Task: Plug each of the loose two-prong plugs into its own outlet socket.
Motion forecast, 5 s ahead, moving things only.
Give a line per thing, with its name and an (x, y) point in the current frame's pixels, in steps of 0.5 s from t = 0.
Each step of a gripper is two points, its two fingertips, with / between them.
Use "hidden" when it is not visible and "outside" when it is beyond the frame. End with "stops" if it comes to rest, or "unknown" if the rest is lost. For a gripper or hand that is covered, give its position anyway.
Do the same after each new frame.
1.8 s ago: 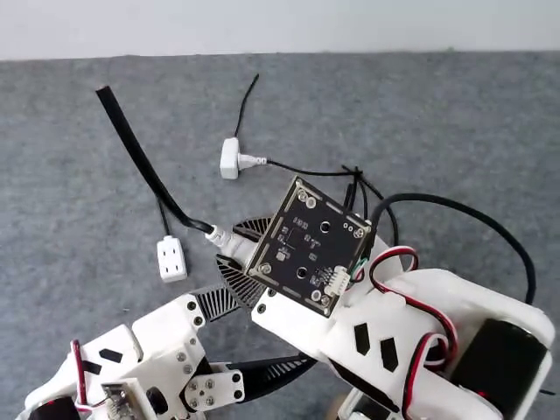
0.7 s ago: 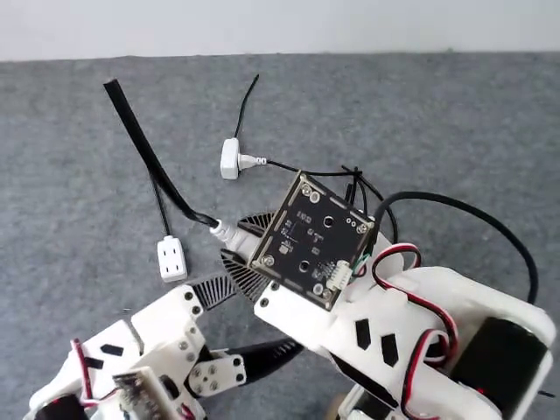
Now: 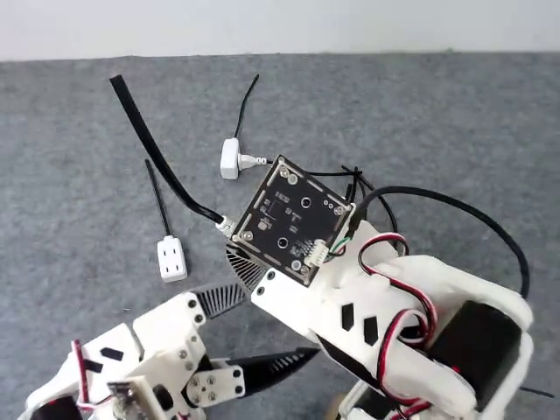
white two-prong plug with black cord: (194, 193) (194, 193) (193, 195) (188, 205) (239, 219) (259, 245) (245, 245) (232, 245) (218, 245) stops
left gripper: (262, 285)/(320, 349) (254, 274)/(314, 338) (254, 273)/(314, 336) (257, 272)/(315, 333) (250, 260)/(304, 320) (246, 249)/(295, 311) (203, 238)/(254, 279) (160, 227)/(213, 248) (116, 216)/(172, 217) (70, 233)/(127, 227) (65, 238)/(122, 232)
right gripper: (227, 245)/(246, 223) (227, 246)/(246, 224) (228, 247)/(246, 225) (228, 250)/(245, 230) (230, 244)/(247, 228) (244, 262)/(260, 245) (251, 254)/(270, 239) (258, 246)/(280, 233) (265, 238)/(291, 228) (221, 274)/(246, 261) (209, 275)/(236, 266)

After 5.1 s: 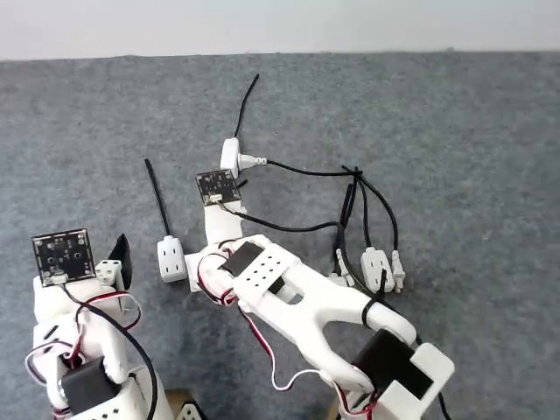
white two-prong plug with black cord: (218, 245) (218, 245) (218, 245) (218, 245) (218, 245) (200, 243) (199, 243) (196, 220) (192, 191) (189, 163) (204, 174)
left gripper: (66, 238)/(123, 233) (66, 238)/(123, 233) (66, 238)/(123, 233) (66, 238)/(123, 233) (66, 238)/(123, 232) (66, 237)/(123, 232) (83, 235)/(139, 236) (122, 226)/(175, 240) (167, 216)/(216, 244) (212, 206)/(257, 248) (222, 204)/(266, 247)
right gripper: (208, 274)/(235, 266) (215, 273)/(242, 267) (207, 279)/(234, 273) (207, 282)/(234, 276) (207, 281)/(227, 276) (212, 280)/(223, 275) (212, 278)/(224, 272) (218, 258)/(229, 250) (224, 235)/(236, 224) (230, 211)/(242, 198) (239, 215)/(251, 201)

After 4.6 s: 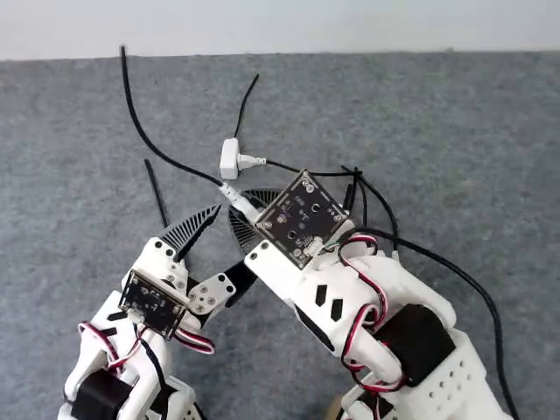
white two-prong plug with black cord: (188, 157) (208, 178) (227, 198) (264, 231) (261, 269) (263, 324) stops
left gripper: (221, 204)/(265, 249) (222, 204)/(266, 246) (223, 205)/(268, 244) (221, 201)/(267, 241) (212, 199)/(264, 233) (204, 198)/(258, 223) (160, 192)/(216, 204) (162, 195)/(218, 205) stops
right gripper: (231, 207)/(243, 192) (241, 217)/(253, 203) (251, 228)/(263, 213) (261, 246)/(274, 232) (269, 257)/(279, 249) (265, 256)/(275, 249) (253, 256)/(271, 250) (266, 264)/(292, 264) (282, 260)/(309, 266) (285, 267)/(312, 274) (282, 279)/(308, 284)

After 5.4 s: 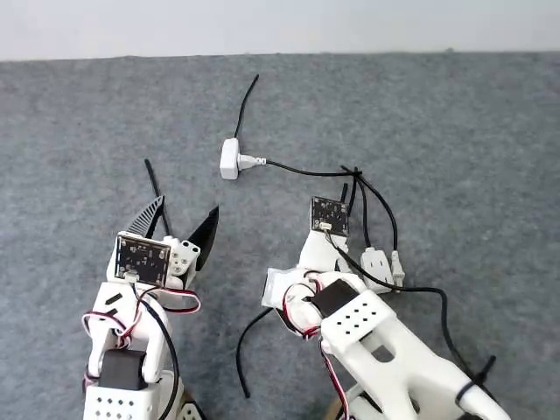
white two-prong plug with black cord: (263, 324) (262, 323) (262, 316) (263, 313) (266, 308) hidden hidden hidden hidden hidden hidden
left gripper: (165, 194)/(219, 205) (165, 194)/(219, 205) (165, 194)/(219, 205) (165, 194)/(219, 205) (166, 196)/(219, 207) (171, 198)/(224, 209) (176, 199)/(229, 212) (182, 200)/(234, 215) (190, 205)/(241, 222) (201, 210)/(252, 229) (201, 209)/(253, 230)
right gripper: (277, 283)/(304, 290) (276, 285)/(300, 290) (274, 279)/(292, 285) (277, 275)/(292, 282) (282, 267)/(296, 274) (299, 253)/(311, 255) (319, 238)/(328, 234) (339, 223)/(346, 212) (302, 225)/(306, 212) (268, 233)/(271, 220) (255, 236)/(258, 223)

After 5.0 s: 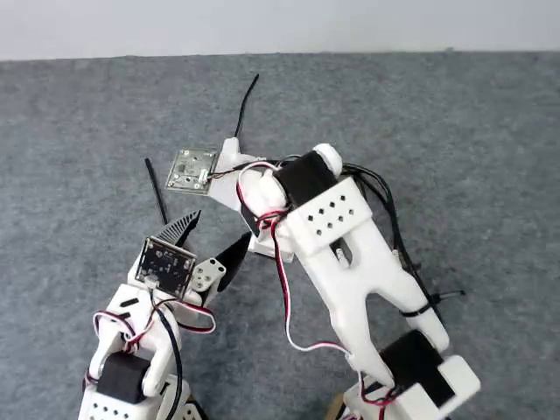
white two-prong plug with black cord: hidden hidden hidden hidden hidden (256, 224) (247, 224) (263, 253) (275, 274) (269, 269) (263, 263)
left gripper: (201, 209)/(253, 230) (198, 208)/(248, 229) (198, 209)/(245, 231) (200, 210)/(247, 231) (200, 211)/(246, 229) (129, 207)/(184, 206) (97, 216)/(150, 209) (106, 217)/(158, 212) (114, 219)/(164, 215) stops
right gripper: (255, 236)/(258, 223) (244, 244)/(248, 230) (242, 248)/(248, 234) (243, 249)/(249, 234) (246, 239)/(252, 225) (222, 215)/(229, 202) (217, 215)/(225, 203) (236, 242)/(244, 231) (250, 264)/(258, 253) (243, 260)/(251, 249) (235, 256)/(244, 245)

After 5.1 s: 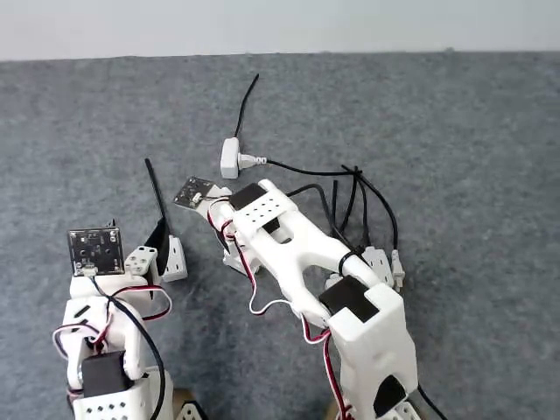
white two-prong plug with black cord: (263, 262) (265, 258) (269, 255) (273, 251) (274, 257) (275, 265) (275, 271) hidden hidden (230, 246) (191, 250)
left gripper: (114, 219)/(164, 215) (127, 216)/(178, 216) (146, 211)/(198, 217) (164, 207)/(217, 218) (168, 204)/(221, 218) (166, 201)/(220, 219) (167, 203)/(220, 222) (172, 211)/(223, 227) (145, 215)/(196, 222) (60, 226)/(113, 207) (11, 245)/(66, 220)
right gripper: (235, 255)/(243, 245) (235, 246)/(243, 235) (235, 238)/(244, 226) (235, 230)/(244, 218) (235, 234)/(244, 221) (234, 242)/(243, 229) (233, 250)/(241, 236) (232, 254)/(240, 240) (227, 248)/(236, 235) (205, 232)/(215, 220) (164, 231)/(174, 220)

